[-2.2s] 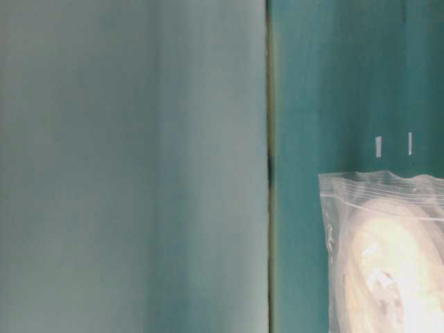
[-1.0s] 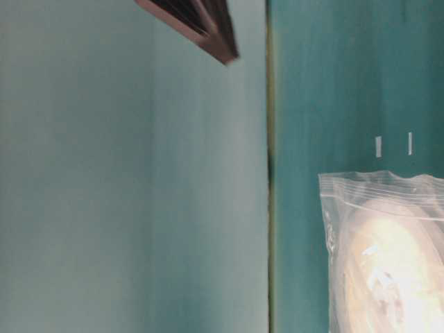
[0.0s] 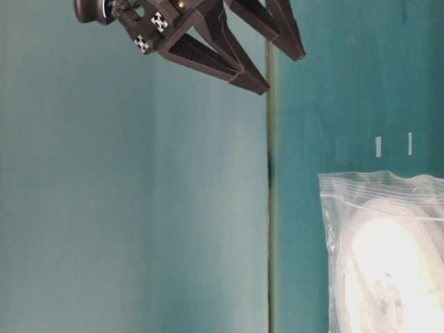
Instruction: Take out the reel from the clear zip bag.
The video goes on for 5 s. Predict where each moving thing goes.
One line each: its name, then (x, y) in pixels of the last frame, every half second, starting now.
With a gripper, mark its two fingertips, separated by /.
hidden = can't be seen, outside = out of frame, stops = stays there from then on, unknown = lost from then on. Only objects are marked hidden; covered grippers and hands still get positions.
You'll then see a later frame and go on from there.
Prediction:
white plastic reel: (391, 298) (391, 298) (391, 292) (391, 287) (391, 286) (391, 286) (391, 286) (391, 286) (391, 289) (392, 293) (393, 295)
black robot gripper: (266, 92)/(302, 58) (269, 92)/(305, 59) (282, 92)/(315, 57) (295, 92)/(326, 56) (335, 150)/(363, 108) (360, 181)/(385, 137) (371, 175)/(391, 134) (353, 196)/(377, 159) (351, 213)/(380, 181) (358, 224)/(388, 196) (351, 235)/(376, 204)

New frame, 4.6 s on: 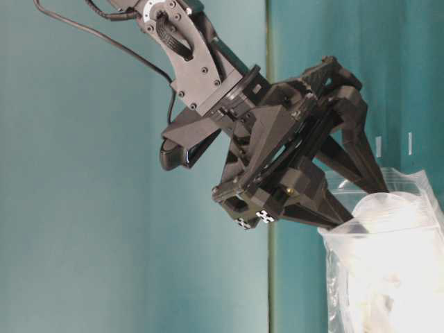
white plastic reel: (392, 293) (393, 295) (392, 265) (392, 236) (391, 196) (390, 151) (388, 110) (387, 72) (387, 54) (389, 43) (389, 40)
black robot gripper: (357, 225)/(387, 198) (350, 236)/(374, 205) (362, 197)/(378, 174) (375, 158)/(381, 144) (379, 115)/(383, 104) (379, 72)/(383, 60) (380, 46)/(383, 34) outside outside outside outside

